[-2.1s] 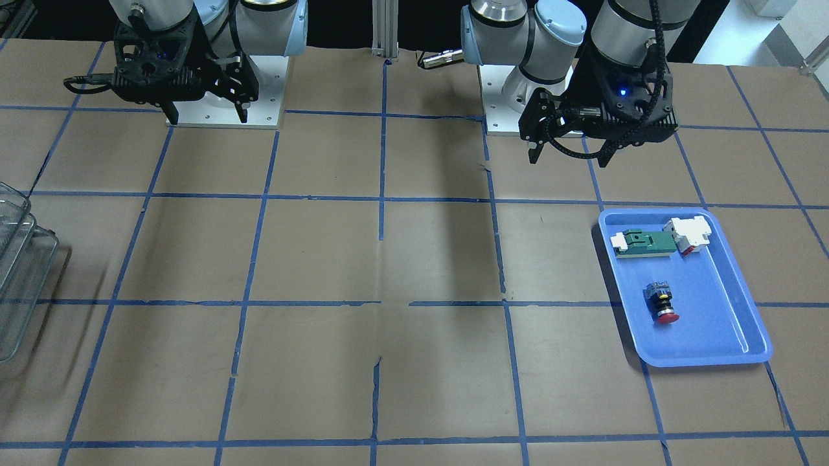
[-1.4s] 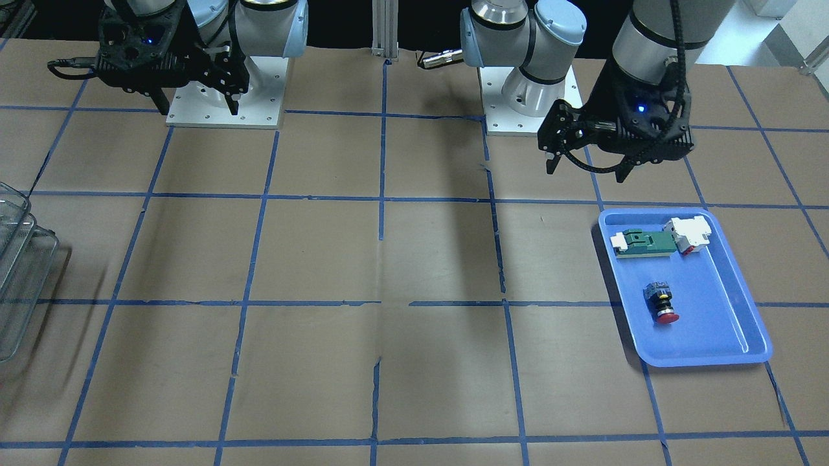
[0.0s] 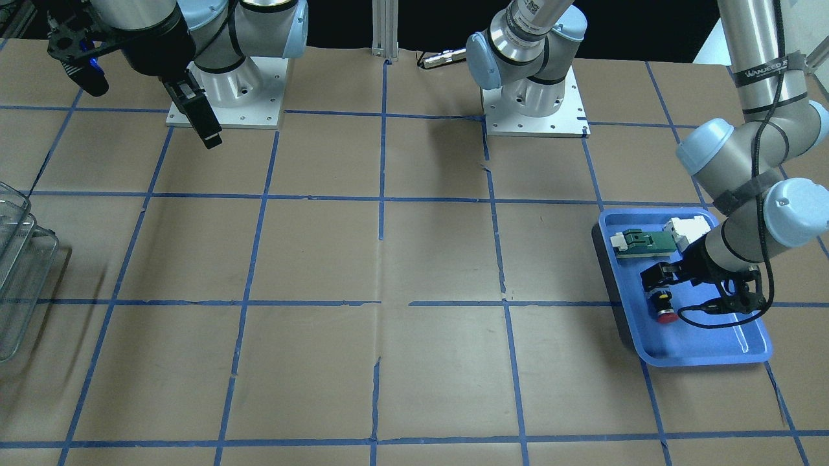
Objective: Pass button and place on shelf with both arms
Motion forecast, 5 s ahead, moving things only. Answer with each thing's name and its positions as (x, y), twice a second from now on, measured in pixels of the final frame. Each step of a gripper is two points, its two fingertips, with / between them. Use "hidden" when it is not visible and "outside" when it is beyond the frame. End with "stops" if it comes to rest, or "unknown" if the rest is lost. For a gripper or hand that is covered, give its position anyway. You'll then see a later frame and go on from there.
red-capped push button: (662, 303) (666, 308) (671, 313) (675, 318) (584, 311) (493, 293) (403, 256) (313, 219) (290, 200) (275, 183) (275, 183)
robot's left gripper: (688, 282)/(645, 287) (677, 287)/(638, 290) (665, 291)/(649, 291) (680, 304)/(663, 299) (632, 311)/(619, 296) (503, 306)/(498, 287) (393, 267)/(394, 248) (324, 234)/(326, 217) (297, 207)/(301, 190) stops
robot's right gripper: (214, 144)/(188, 104) (210, 149)/(194, 106) (209, 148)/(197, 104) (210, 151)/(197, 106) (217, 159)/(197, 116) (217, 160)/(189, 121) (191, 163)/(173, 121) (200, 164)/(181, 123) (199, 157)/(155, 133) (205, 159)/(165, 135) (217, 172)/(209, 134)

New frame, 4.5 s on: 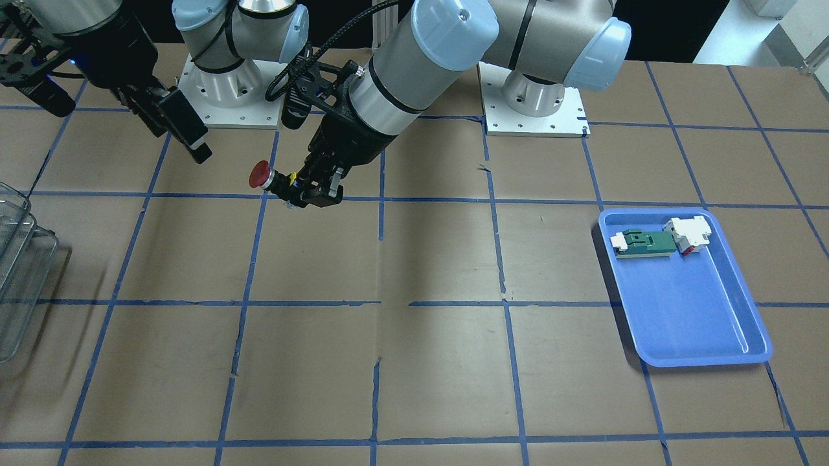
robot's left gripper: (296, 203)/(299, 185) (296, 202)/(298, 184) (296, 201)/(298, 184) (296, 198)/(298, 180) (295, 198)/(297, 180) (295, 196)/(297, 178) (295, 195)/(297, 177) (297, 200)/(300, 175) (326, 216)/(327, 169) (466, 223)/(436, 178) (540, 177)/(486, 145)
robot's right gripper: (205, 159)/(166, 135) (218, 173)/(210, 134) (251, 196)/(249, 153) (259, 194)/(259, 147) (262, 189)/(261, 142) (265, 187)/(264, 143) (268, 182)/(267, 148) (273, 177)/(271, 155) (268, 179)/(266, 158) (204, 189)/(201, 170) (62, 169)/(50, 154)

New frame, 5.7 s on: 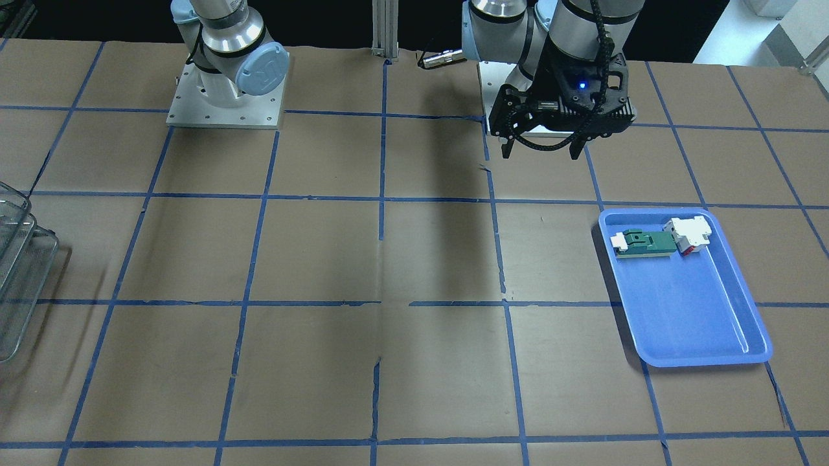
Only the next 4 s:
robot's left gripper: (568, 157)/(507, 156) (569, 161)/(508, 161) (572, 164)/(510, 165) (573, 165)/(512, 166) (574, 165)/(513, 166) (575, 166)/(514, 166) (581, 167)/(518, 168) stops
robot's right gripper: outside outside outside outside (51, 203)/outside (200, 165)/(139, 157) (257, 139)/(197, 133) (240, 135)/(179, 128) (236, 135)/(176, 128)

